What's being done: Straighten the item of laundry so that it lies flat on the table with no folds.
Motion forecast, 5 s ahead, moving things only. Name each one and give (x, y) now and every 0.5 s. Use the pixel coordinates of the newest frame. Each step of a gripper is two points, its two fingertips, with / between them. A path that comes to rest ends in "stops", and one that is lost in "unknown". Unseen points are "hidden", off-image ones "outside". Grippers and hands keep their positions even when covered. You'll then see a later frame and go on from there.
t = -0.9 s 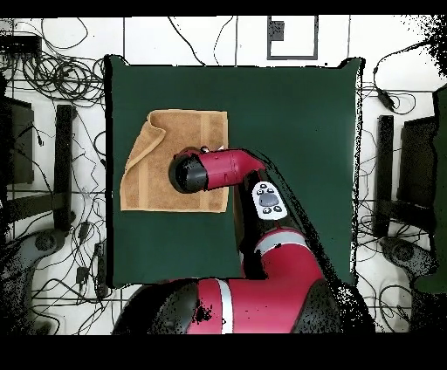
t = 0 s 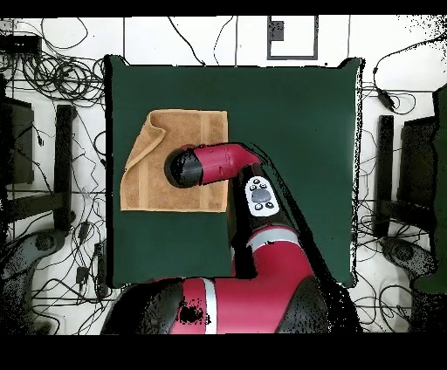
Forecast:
orange towel: (179, 163) (180, 163) (192, 163) (227, 165) (248, 170) (250, 171) (250, 171) (250, 171) (250, 171) (249, 169) (249, 167)
gripper: (198, 151)/(198, 151) (200, 151)/(200, 151) (214, 152)/(214, 152) (256, 158)/(256, 158) (284, 170)/(284, 170) (273, 177)/(273, 177) (250, 178)/(250, 178) (231, 169)/(231, 169) (219, 158)/(219, 158) (212, 150)/(212, 150) (203, 149)/(203, 149)

